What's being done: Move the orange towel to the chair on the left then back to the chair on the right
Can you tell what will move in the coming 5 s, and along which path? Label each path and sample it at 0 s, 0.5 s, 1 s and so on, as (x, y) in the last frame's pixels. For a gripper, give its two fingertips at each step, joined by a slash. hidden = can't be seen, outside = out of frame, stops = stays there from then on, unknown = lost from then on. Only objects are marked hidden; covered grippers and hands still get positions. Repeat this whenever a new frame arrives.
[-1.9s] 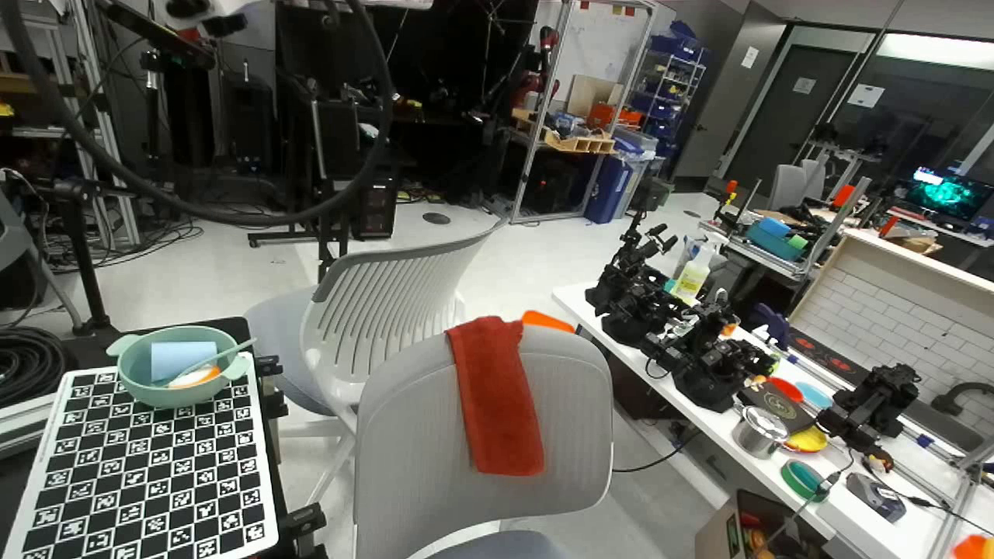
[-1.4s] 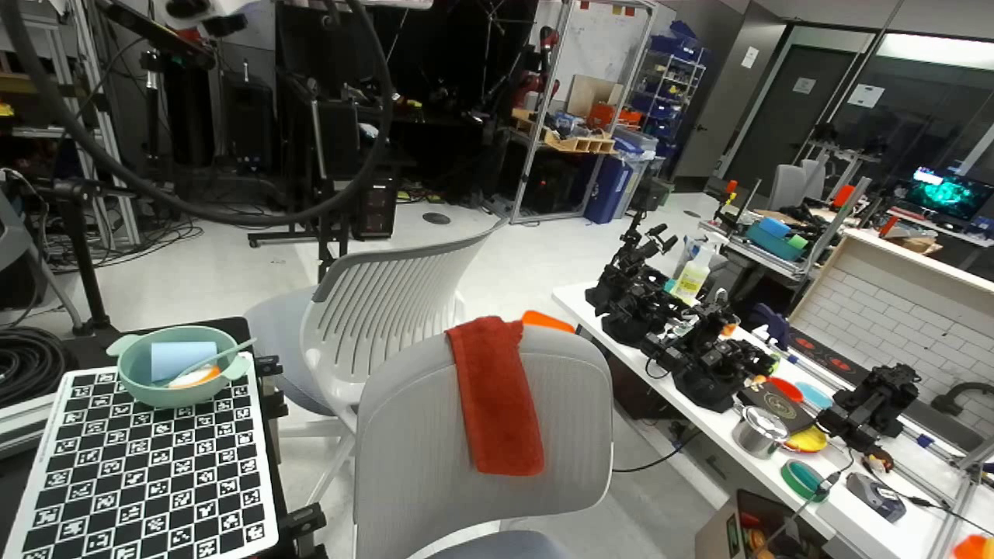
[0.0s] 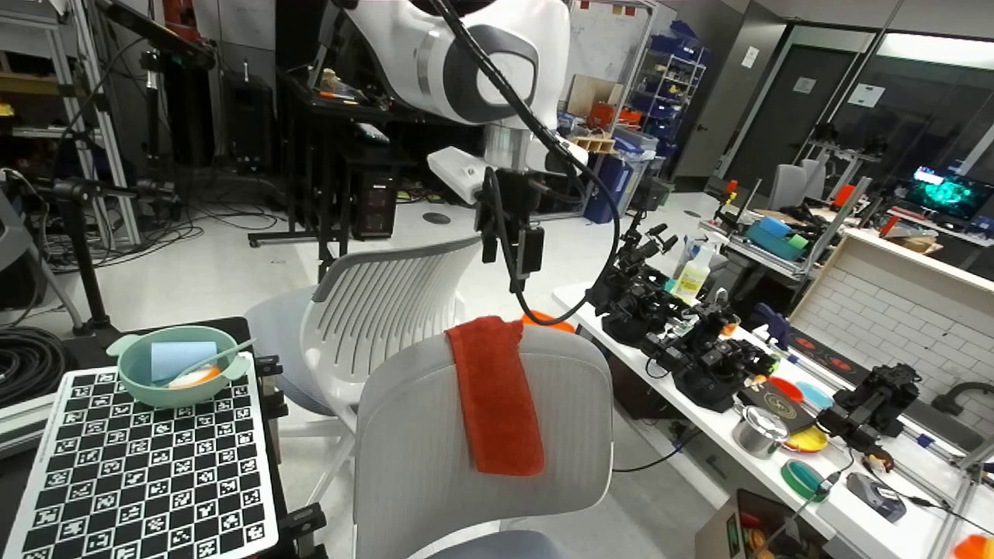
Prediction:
orange towel: (495, 391) (495, 391) (496, 391) (499, 380) (506, 348) (534, 253) (544, 166) (501, 158) (491, 174) (481, 197) (463, 246)
gripper: (516, 290)/(490, 264) (495, 320)/(475, 295) (492, 345)/(475, 321) (491, 339)/(483, 329) (497, 294)/(494, 291) (526, 204)/(522, 202) (538, 115)/(534, 113) (499, 108)/(495, 107) (489, 127)/(486, 125) (480, 151)/(477, 149) (482, 163)/(466, 156)

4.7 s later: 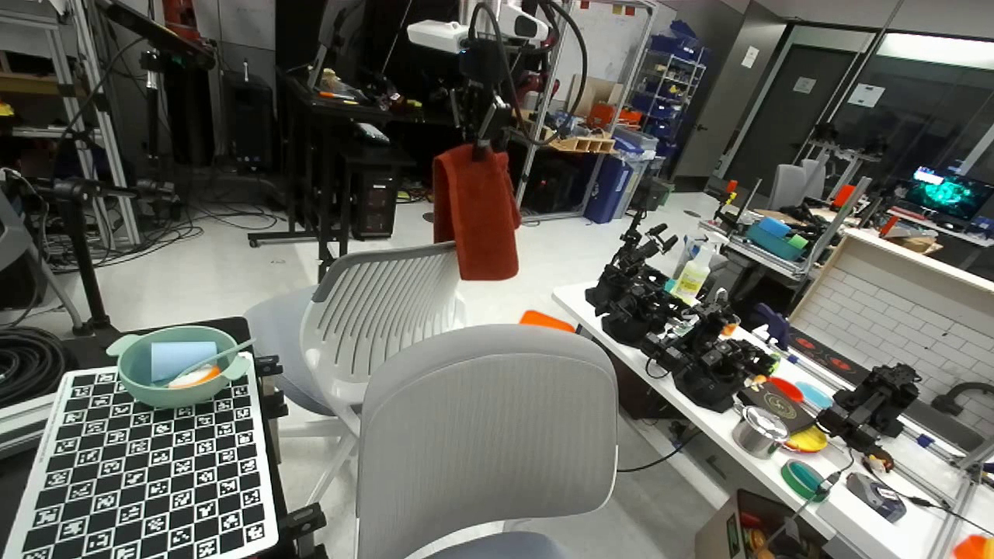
orange towel: (477, 210) (454, 273) (455, 275) (455, 275) (455, 275) (458, 273) (477, 255) (534, 207) (579, 200) (567, 225) (547, 252)
gripper: (479, 160)/(472, 156) (486, 163)/(463, 152) (479, 179)/(452, 165) (468, 212)/(442, 197) (468, 237)/(444, 222) (468, 241)/(458, 235) (483, 212)/(480, 210) (546, 151)/(542, 150) (588, 145)/(584, 143) (578, 175)/(573, 173) (556, 200)/(551, 198)

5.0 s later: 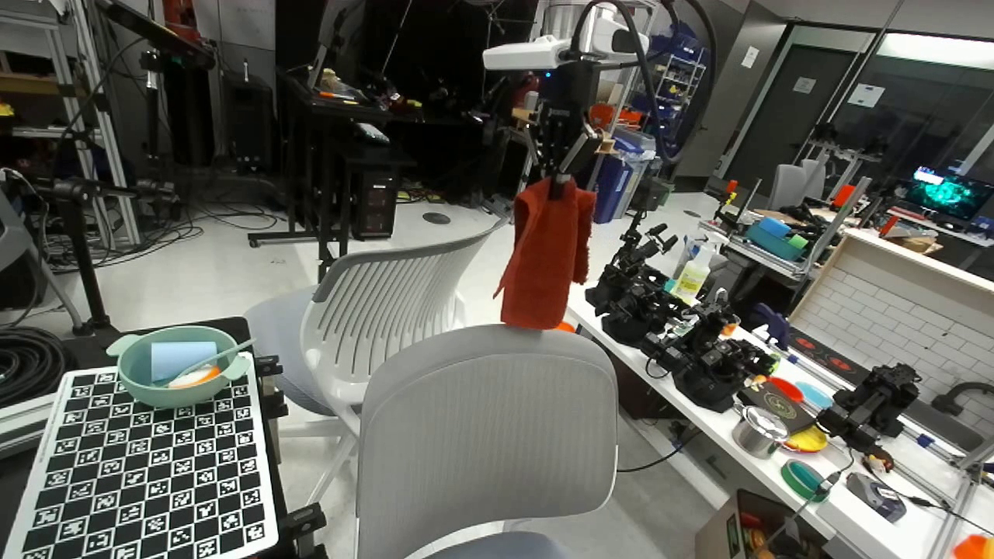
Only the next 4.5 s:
orange towel: (547, 252) (526, 271) (505, 290) (500, 304) (504, 317) (503, 330) (502, 338) (503, 340) (509, 329) (499, 387)
gripper: (556, 200)/(551, 198) (525, 220)/(521, 218) (510, 240)/(505, 238) (502, 253)/(498, 251) (506, 269)/(501, 267) (506, 289)/(502, 288) (499, 297)/(495, 296) (503, 286)/(499, 285) (509, 273)/(504, 272) (519, 271)/(505, 267)

